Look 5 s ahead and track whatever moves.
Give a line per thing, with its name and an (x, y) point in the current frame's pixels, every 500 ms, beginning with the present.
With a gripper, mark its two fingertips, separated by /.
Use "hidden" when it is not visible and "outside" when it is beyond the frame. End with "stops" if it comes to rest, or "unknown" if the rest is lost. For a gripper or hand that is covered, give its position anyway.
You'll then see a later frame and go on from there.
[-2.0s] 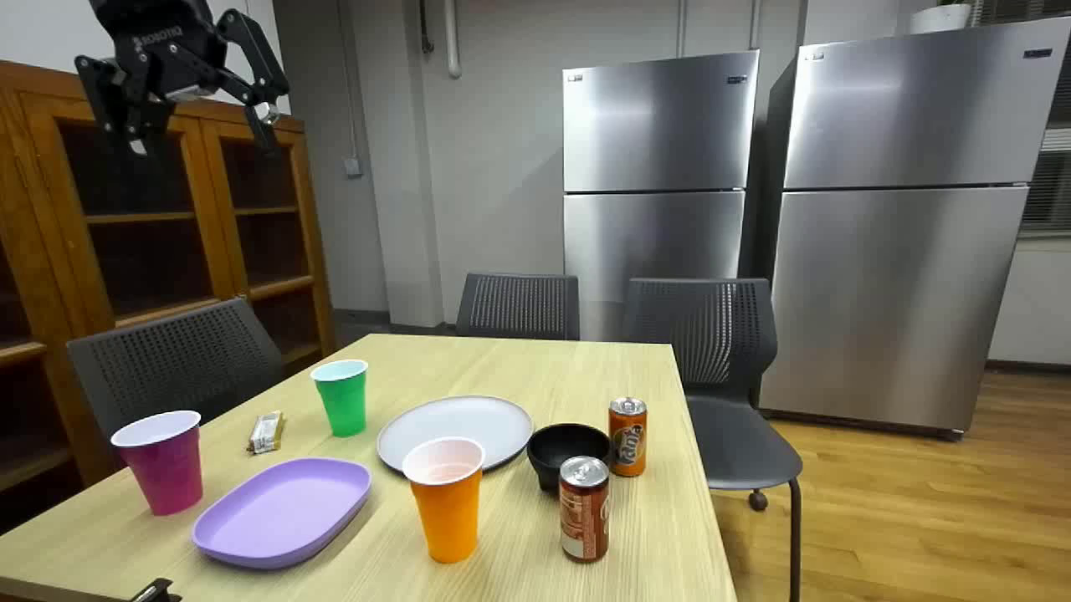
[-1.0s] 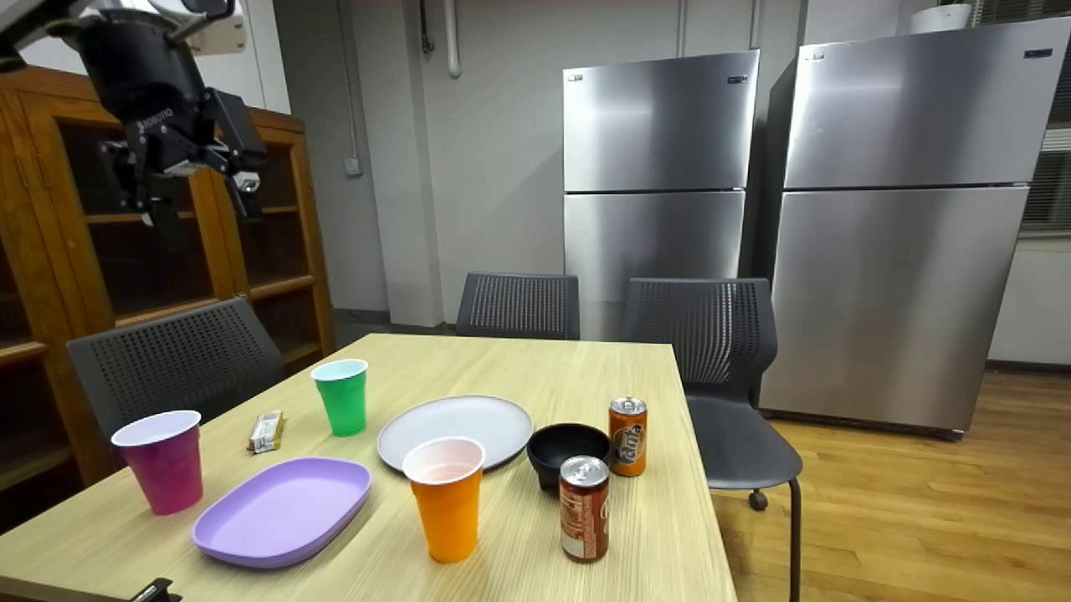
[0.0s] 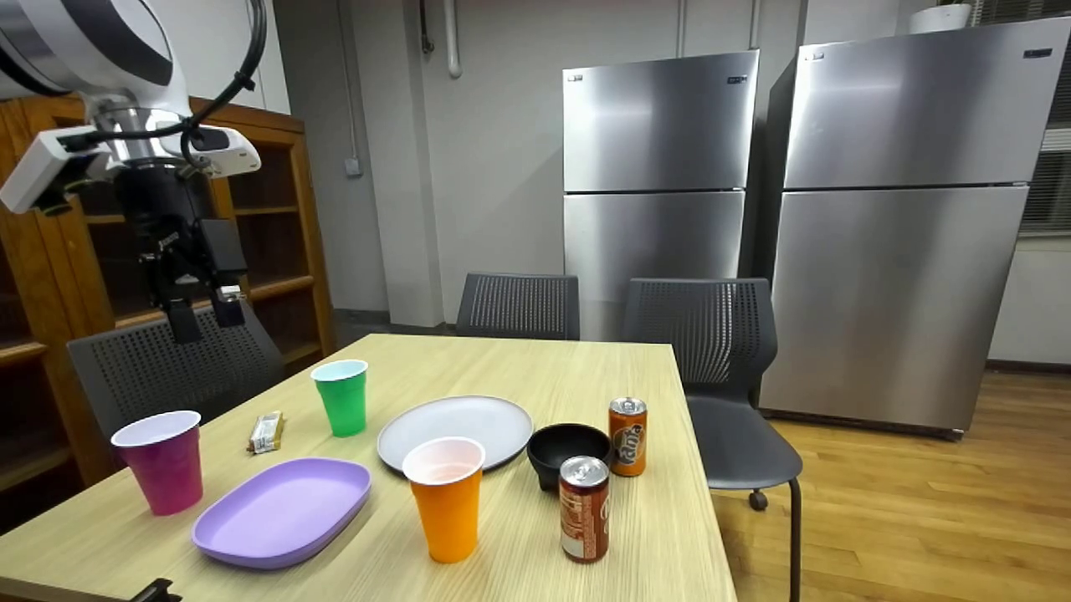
magenta plastic cup: (162, 462) (162, 462) (162, 462) (162, 462) (162, 462) (162, 462) (162, 462) (162, 462) (162, 462) (170, 458) (173, 443)
gripper: (238, 325)/(192, 341) (239, 326)/(194, 341) (226, 335)/(177, 346) (227, 366)/(175, 372) (223, 391)/(169, 396) (213, 404)/(162, 407) (212, 422)/(163, 425) (214, 432)/(166, 436) (211, 440)/(181, 443) (198, 437)/(193, 437) (194, 421)/(191, 421)

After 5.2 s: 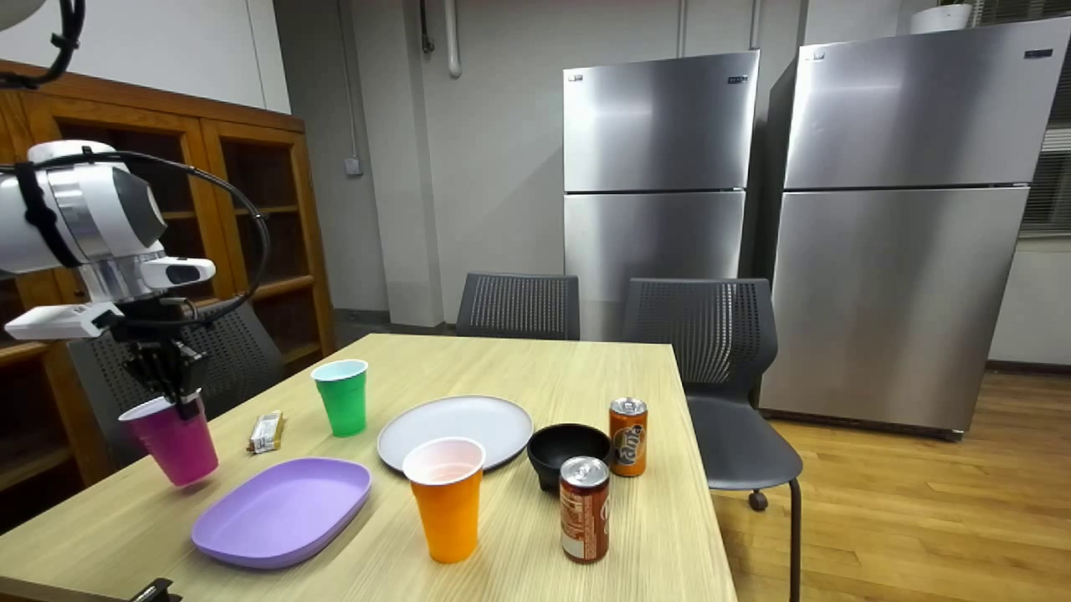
magenta plastic cup: (174, 436) (197, 394) (241, 358) (292, 352) (336, 361) (364, 379) (387, 398) (406, 407) (413, 410) stops
gripper: (193, 414)/(191, 414) (213, 373)/(211, 373) (255, 340)/(253, 340) (305, 334)/(303, 333) (347, 344)/(345, 344) (372, 362)/(371, 361) (393, 382)/(392, 381) (418, 393)/(417, 392) (420, 395)/(419, 394) (419, 399)/(418, 399) (430, 405)/(423, 401)

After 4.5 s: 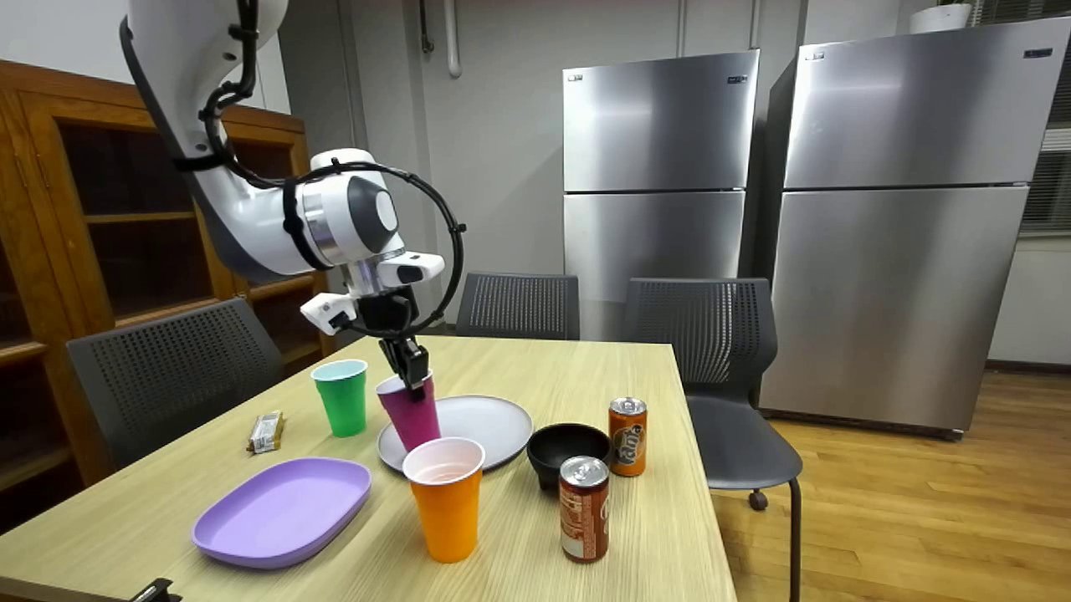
gripper: (419, 400)/(418, 399) (431, 405)/(423, 401) (447, 373)/(423, 364) (448, 341)/(416, 336) (447, 342)/(414, 337) (447, 343)/(414, 337) (438, 340)/(407, 331) (417, 331)/(387, 319) (404, 338)/(372, 325) (395, 337)/(359, 325) (391, 346)/(353, 336)

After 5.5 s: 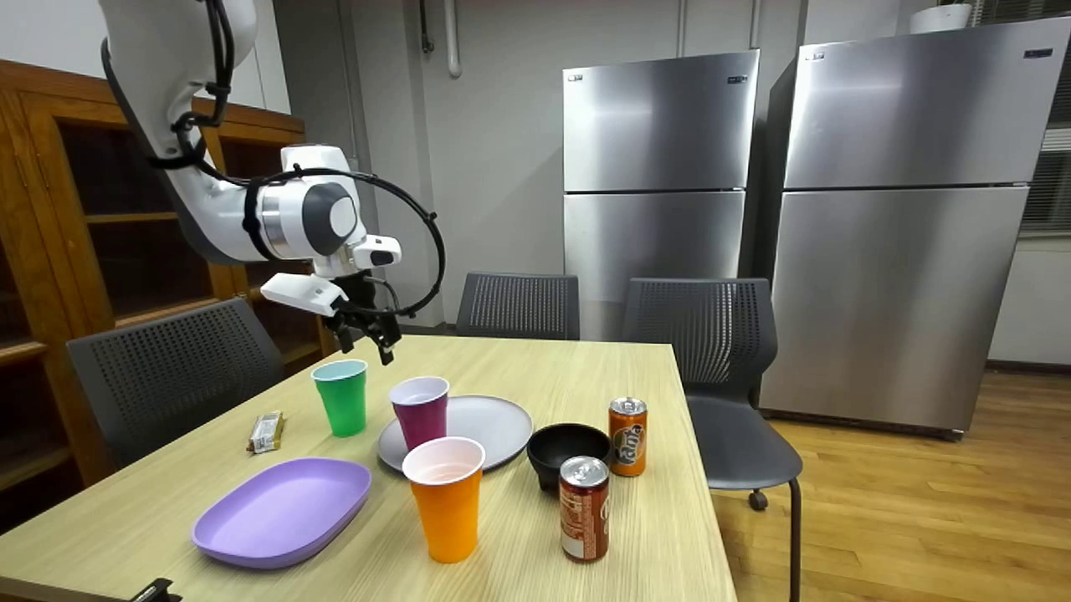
green plastic cup: (343, 396) (343, 396) (343, 396) (343, 396) (347, 394) (356, 382) (376, 362) (395, 357) (406, 359) (417, 367) (428, 375)
gripper: (388, 360)/(350, 351) (381, 368)/(342, 360) (381, 378)/(342, 370) (374, 379)/(357, 376) (367, 375)/(365, 374) (369, 365)/(367, 365) (393, 343)/(392, 342) (412, 342)/(410, 341) (427, 345)/(425, 344) (441, 348)/(439, 348) (446, 361)/(444, 360)

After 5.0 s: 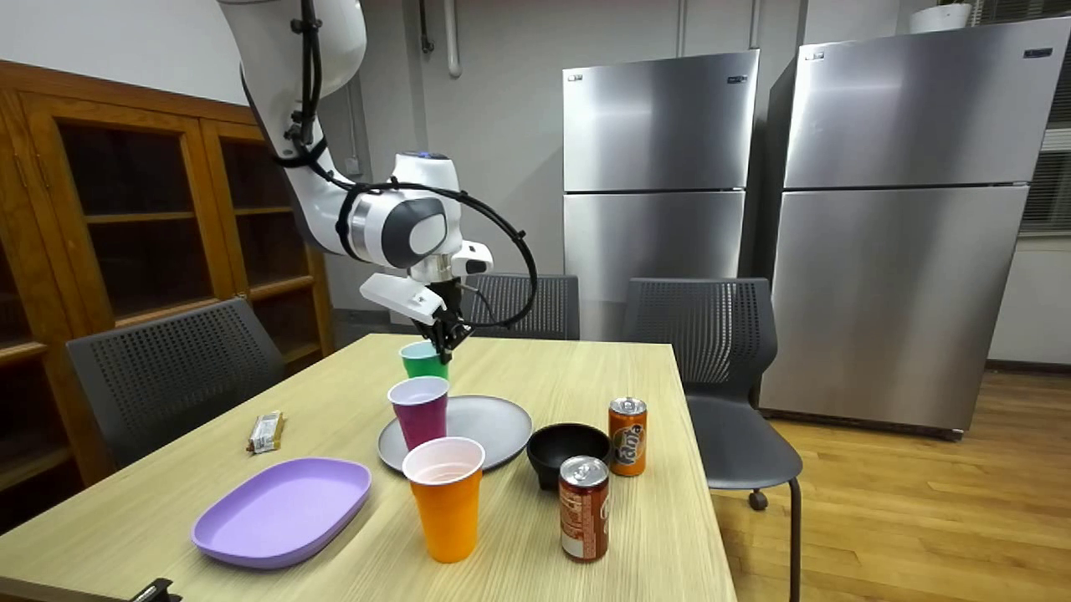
gripper: (446, 361)/(444, 360) (448, 369)/(447, 368) (457, 370)/(443, 365) (482, 353)/(446, 339) (494, 329)/(455, 315) (522, 318)/(481, 305) (555, 327)/(512, 314) (555, 327)/(512, 314) (554, 328)/(511, 315) (560, 325)/(513, 314) (601, 343)/(548, 335)

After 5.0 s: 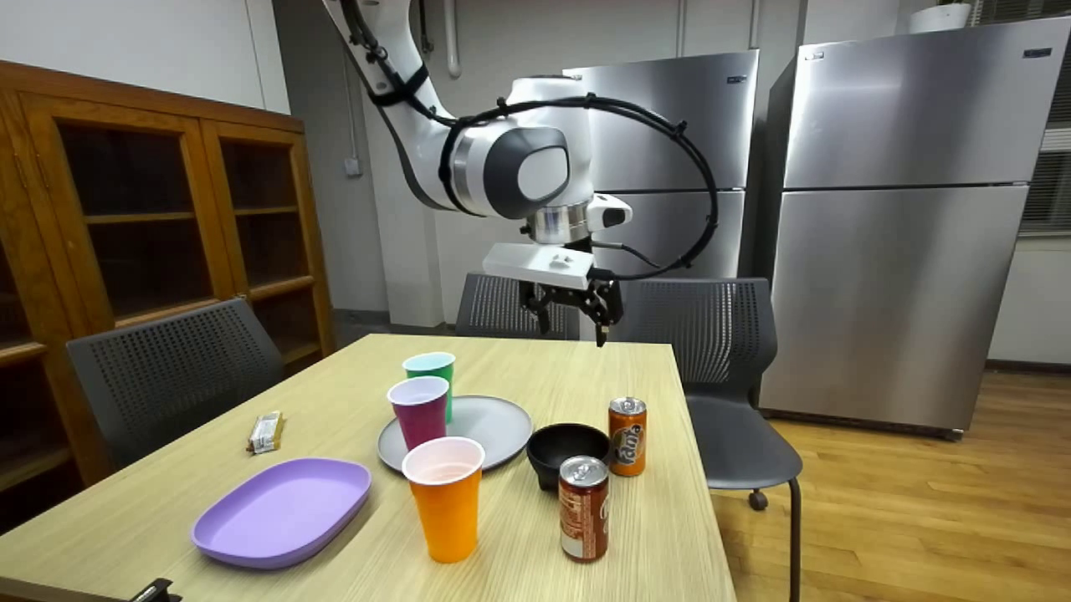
orange Fanta can: (627, 436) (627, 436) (627, 436) (627, 436) (627, 436) (625, 436) (617, 403) (607, 354) (597, 304) (545, 259) (504, 242)
gripper: (601, 343)/(548, 335) (645, 384)/(588, 374) (659, 398)/(602, 388) (658, 407)/(603, 398) (657, 419)/(601, 409) (647, 424)/(611, 417) (646, 421)/(610, 415) (647, 369)/(613, 361) (631, 299)/(599, 291) (568, 247)/(537, 236) (503, 236)/(471, 224)

